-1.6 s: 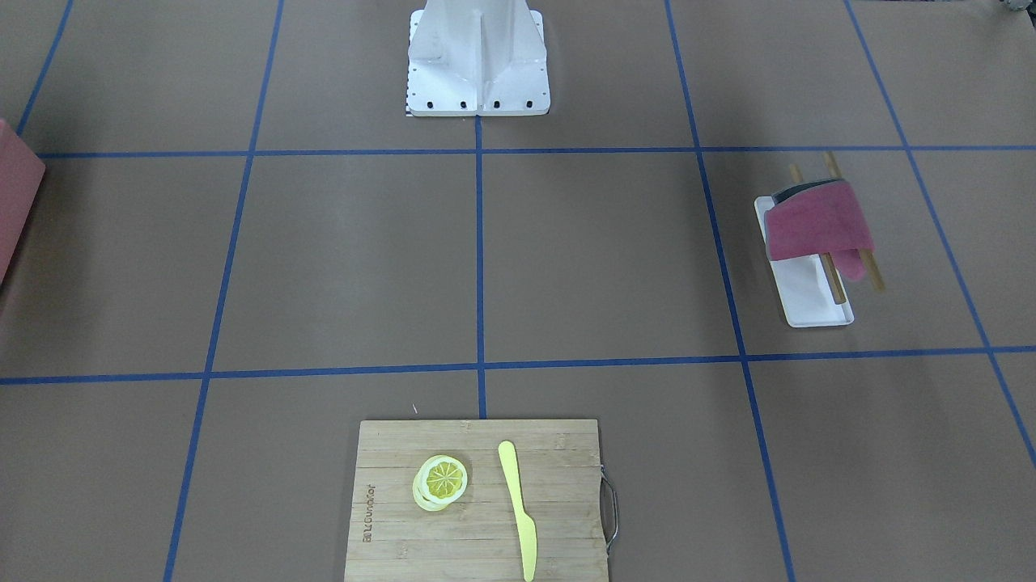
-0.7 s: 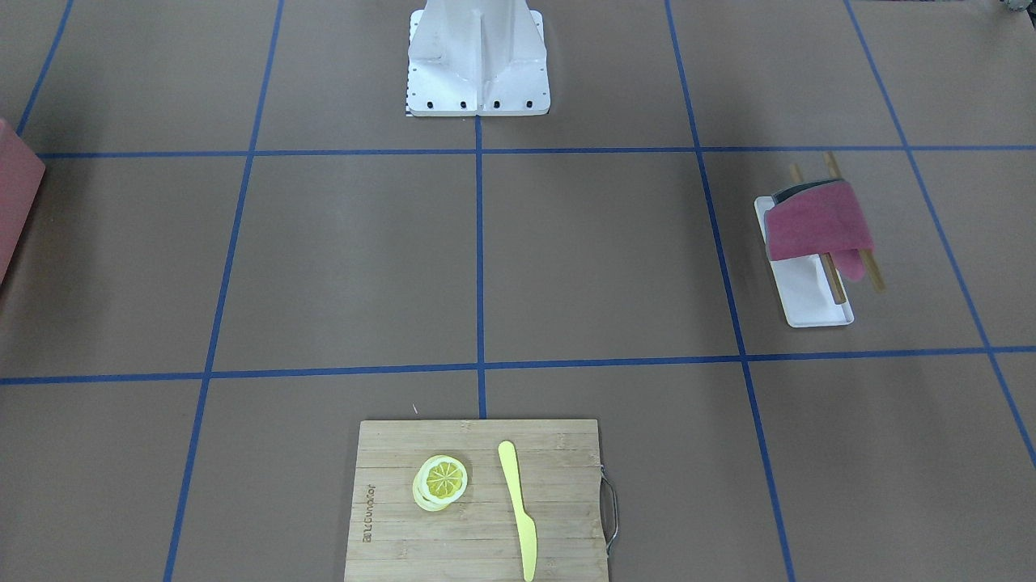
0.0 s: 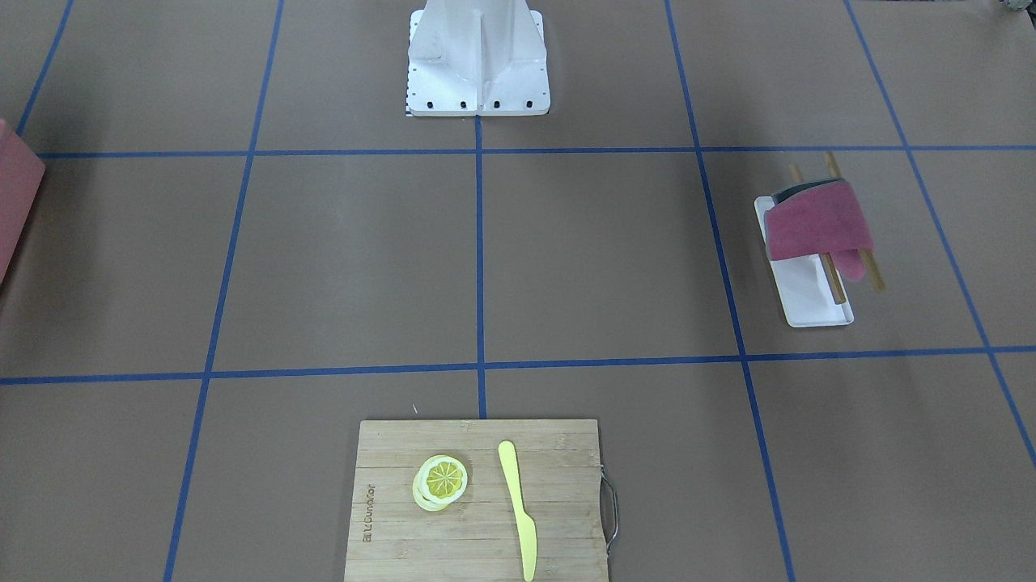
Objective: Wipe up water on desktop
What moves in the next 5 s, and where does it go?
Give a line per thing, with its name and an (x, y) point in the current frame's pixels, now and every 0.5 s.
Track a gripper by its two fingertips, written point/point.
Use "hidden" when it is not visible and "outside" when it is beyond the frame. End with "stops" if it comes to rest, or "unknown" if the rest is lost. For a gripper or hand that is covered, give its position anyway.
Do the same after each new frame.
robot's left gripper: outside outside outside (1016, 215)/(963, 203) (939, 219)/(889, 210) (907, 220)/(858, 213) (884, 219)/(840, 215) (874, 221)/(843, 218) (873, 222)/(843, 220) (872, 223)/(843, 222) (859, 224)/(851, 223)

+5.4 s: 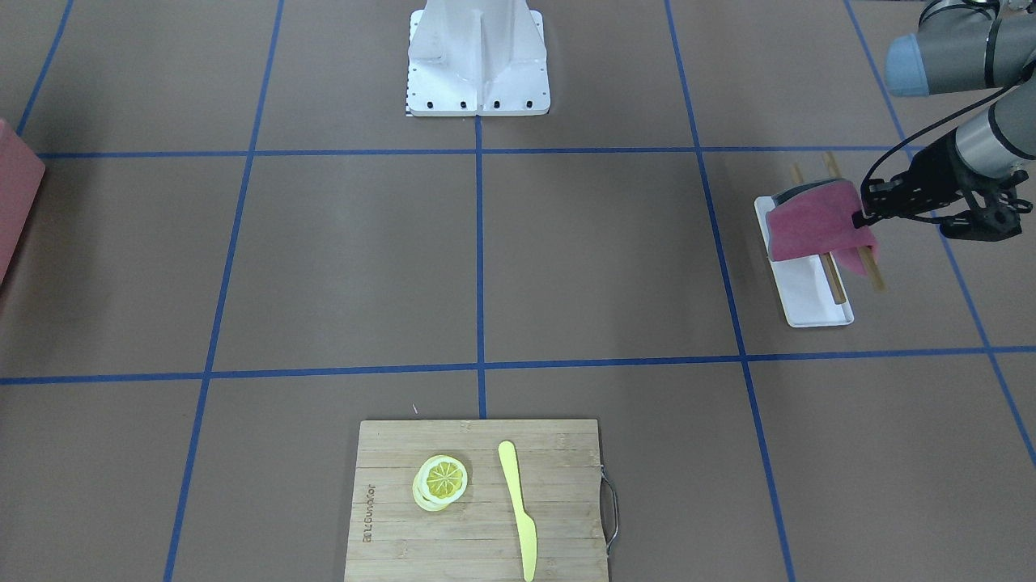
pink cloth: (819, 223) (797, 229) (748, 234) (638, 237) (531, 239) (489, 243) (448, 246) (415, 246) (411, 233) (407, 220) (404, 207)
robot's left gripper: (855, 223)/(854, 223) (846, 207)/(844, 206) (775, 220)/(774, 220) (608, 225)/(606, 225) (480, 222)/(479, 222) (421, 221)/(419, 221) (410, 224)/(408, 225) (411, 226)/(409, 227) (411, 215)/(409, 216) (400, 203)/(399, 204) (401, 186)/(400, 187)
robot's right gripper: outside outside outside outside (78, 172)/(15, 218) (236, 174)/(185, 225) (366, 164)/(321, 212) (400, 150)/(354, 195) (407, 154)/(358, 195) (417, 153)/(370, 192) (419, 152)/(371, 191)

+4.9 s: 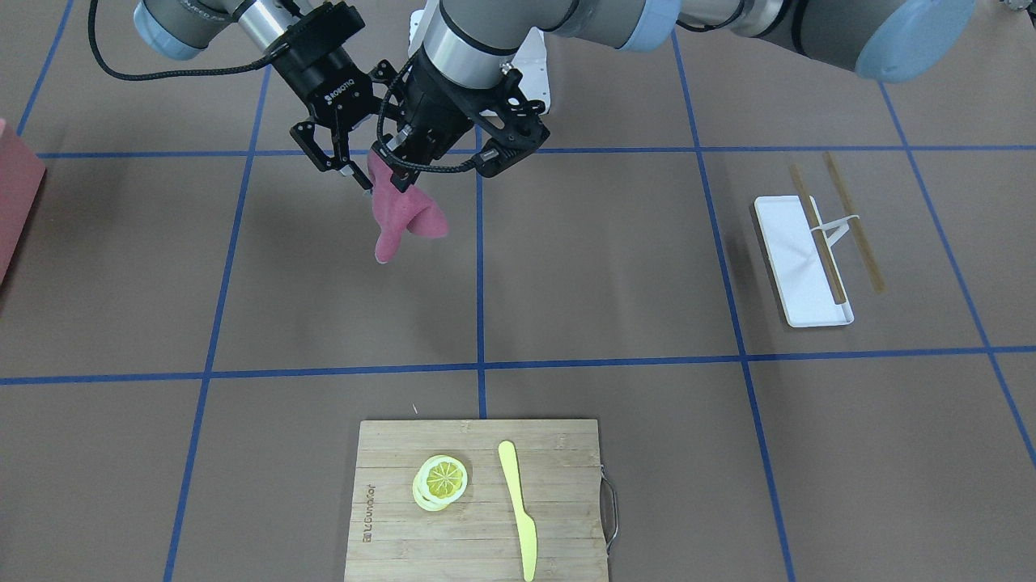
pink cloth: (403, 209) (408, 199) (411, 192) (412, 189) (409, 186) (331, 195) (253, 203) (228, 216) (227, 226) (307, 209) (370, 193)
robot's left gripper: (399, 188)/(397, 189) (412, 179)/(411, 179) (410, 173)/(409, 173) (409, 171)/(408, 172) (411, 163)/(404, 166) (456, 165)/(417, 181) (565, 200)/(516, 220) (658, 214)/(607, 226) (766, 227)/(716, 235) (830, 236)/(777, 239) (911, 230)/(858, 227)
robot's right gripper: (419, 152)/(371, 191) (417, 156)/(368, 193) (418, 157)/(372, 192) (409, 169)/(392, 181) (401, 168)/(397, 170) (360, 163)/(356, 165) (241, 186)/(238, 188) (204, 217)/(200, 218) (226, 212)/(222, 213) (353, 186)/(350, 187) (385, 171)/(382, 171)

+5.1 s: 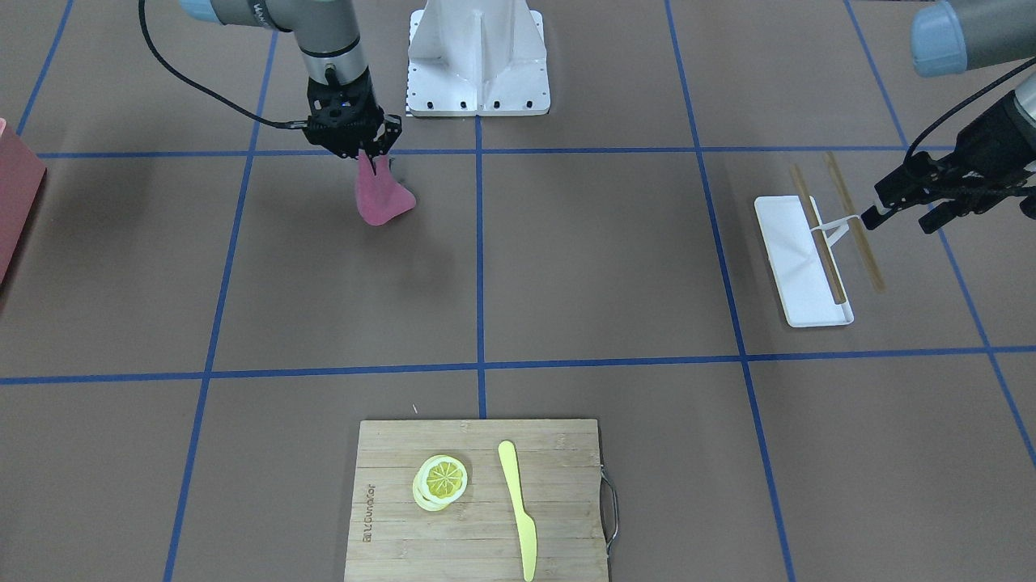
pink cloth: (380, 191) (325, 202) (269, 214) (319, 203) (348, 194) (261, 205) (204, 212) hidden hidden hidden hidden
robot's left gripper: (917, 229)/(864, 225) (945, 230)/(892, 228) (1028, 251)/(968, 253) outside stops
robot's right gripper: (373, 176)/(370, 177) (241, 198)/(238, 199) (223, 196)/(219, 197) (349, 185)/(346, 185) (382, 180)/(379, 181) (260, 206)/(257, 207) (154, 192)/(151, 192) (6, 186)/(1, 186) outside outside outside

